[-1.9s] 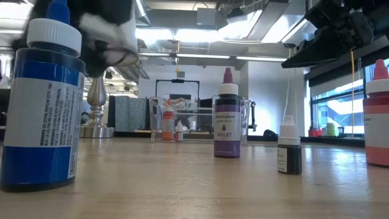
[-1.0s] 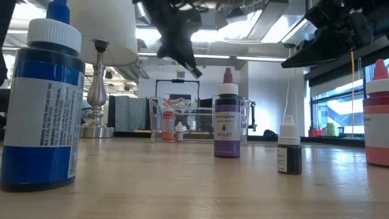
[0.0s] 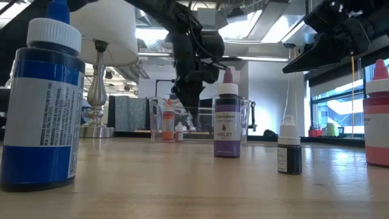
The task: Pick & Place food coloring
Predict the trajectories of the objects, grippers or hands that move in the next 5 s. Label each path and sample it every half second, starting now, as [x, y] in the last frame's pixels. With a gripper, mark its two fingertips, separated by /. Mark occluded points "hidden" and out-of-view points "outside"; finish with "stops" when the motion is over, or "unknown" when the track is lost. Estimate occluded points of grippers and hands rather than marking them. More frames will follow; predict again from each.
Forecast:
small dark green dropper bottle with white cap: [195, 122] [194, 125] [194, 129] stops
pink food coloring bottle: [381, 116] [381, 116] [381, 116] [381, 116] [381, 116] [381, 116] [381, 116] [381, 116] [381, 116] [372, 109] [358, 99]
robot's left gripper: [192, 116]/[194, 116] [192, 123]/[193, 123] [193, 123]/[195, 123] [193, 114]/[195, 114] [220, 56]/[222, 53] [196, 34]/[196, 28] [189, 42]/[188, 37] [189, 43]/[188, 38] [188, 47]/[187, 42] [187, 50]/[186, 45] [187, 50]/[186, 45]
robot's right gripper: [289, 69]/[283, 71] [291, 72]/[285, 75] [291, 73]/[286, 75] [292, 73]/[286, 75] [296, 72]/[289, 76] [297, 71]/[290, 77] [299, 24]/[279, 42] outside/[307, 21] outside/[341, 67] outside/[355, 102] [385, 93]/[363, 98]

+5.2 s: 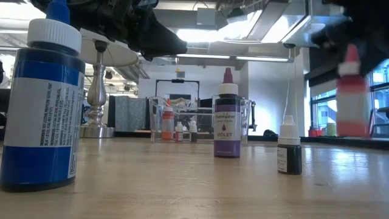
pink food coloring bottle: [352, 94] [259, 46] [217, 78] [211, 108] [211, 122] [211, 122] [212, 121] [215, 121] stops
robot's left gripper: [187, 50]/[186, 45] [186, 53]/[185, 48] [185, 54]/[184, 49] [184, 58]/[183, 54] [183, 59]/[182, 55] [183, 59]/[182, 55] [183, 59]/[182, 55] [182, 60]/[181, 57] [182, 61]/[181, 57] [182, 62]/[181, 57] [111, 85]/[115, 81]
robot's right gripper: [355, 73]/[339, 76] [252, 15]/[247, 17] [217, 77]/[215, 78] [212, 105]/[211, 105] [215, 110]/[213, 108] [216, 110]/[214, 107] [214, 109]/[214, 104] [221, 111]/[220, 105] [224, 89]/[224, 85] [267, 36]/[255, 45] [280, 49]/[271, 54]

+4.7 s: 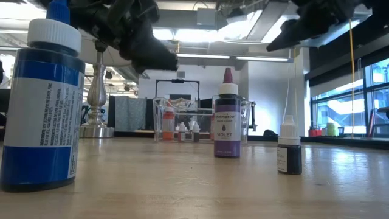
small dark teal dropper bottle with white cap: hidden hidden hidden hidden hidden hidden hidden hidden hidden [163, 86] [169, 114]
robot's left gripper: [177, 69]/[176, 63] [61, 86]/[68, 84] outside outside outside outside outside outside [44, 131]/[44, 132] [173, 82]/[175, 81] [175, 113]/[177, 112]
robot's right gripper: [277, 45]/[268, 50] [283, 62]/[274, 65] [280, 59]/[272, 63] [280, 59]/[271, 62] [283, 64]/[274, 67] stops

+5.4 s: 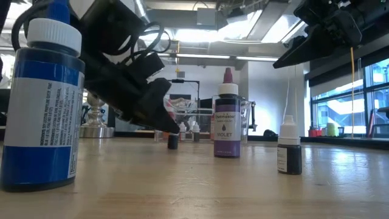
small dark teal dropper bottle with white cap: [173, 136] [174, 136] [174, 136] [174, 136] [174, 136] [174, 136] [174, 136] [174, 135] [174, 134] [179, 132] [190, 128]
robot's left gripper: [174, 131]/[178, 132] [175, 130]/[180, 131] [173, 103]/[180, 100] [169, 105]/[173, 100] [176, 106]/[178, 101] [176, 128]/[176, 127] [175, 129]/[175, 129] [175, 129]/[176, 130] [175, 130]/[176, 130] [195, 96]/[195, 95] [202, 83]/[204, 82]

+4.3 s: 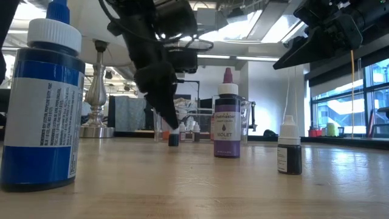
small dark teal dropper bottle with white cap: [174, 133] [186, 130] [197, 126] [209, 122] [207, 132] stops
violet food coloring bottle: [227, 116] [227, 116] [227, 116] [227, 116] [227, 116] [227, 116] [227, 116] [227, 116] [227, 116] [227, 112] [226, 107]
robot's left gripper: [177, 126]/[177, 126] [205, 78]/[207, 78] [208, 95]/[210, 94] [209, 117]/[211, 117] [207, 122]/[210, 122] [207, 112]/[210, 112] [219, 70]/[221, 67] [179, 66]/[180, 63] [170, 73]/[170, 70] stops
robot's right gripper: [283, 65]/[274, 68] [283, 65]/[274, 67] [284, 66]/[274, 67] [284, 66]/[274, 68] [284, 66]/[274, 68] [284, 66]/[274, 68] [283, 65]/[274, 68] [277, 51]/[264, 60] [256, 58]/[234, 68] [236, 88]/[214, 91] [234, 96]/[220, 98]

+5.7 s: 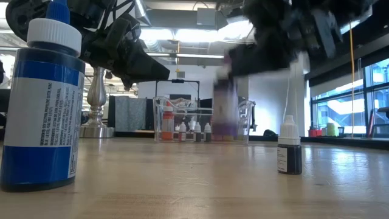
violet food coloring bottle: [226, 99] [209, 59] [201, 93] [201, 113] [204, 121] stops
robot's left gripper: [169, 77]/[170, 73] [168, 79]/[169, 76] [167, 81]/[168, 78] [166, 84]/[167, 81] [166, 84]/[167, 81] [166, 84]/[167, 81] [166, 84]/[167, 81] [166, 84]/[167, 81] [166, 84]/[167, 81] [165, 86]/[166, 83] [166, 84]/[166, 80]
robot's right gripper: [228, 71]/[220, 73] [209, 36]/[210, 38] [197, 88]/[200, 87] [199, 107]/[202, 105] [200, 113]/[204, 111] [201, 113]/[205, 111] [201, 114]/[206, 111] [200, 103]/[207, 101] [214, 62]/[214, 66] [306, 55]/[278, 65] [322, 63]/[289, 73]

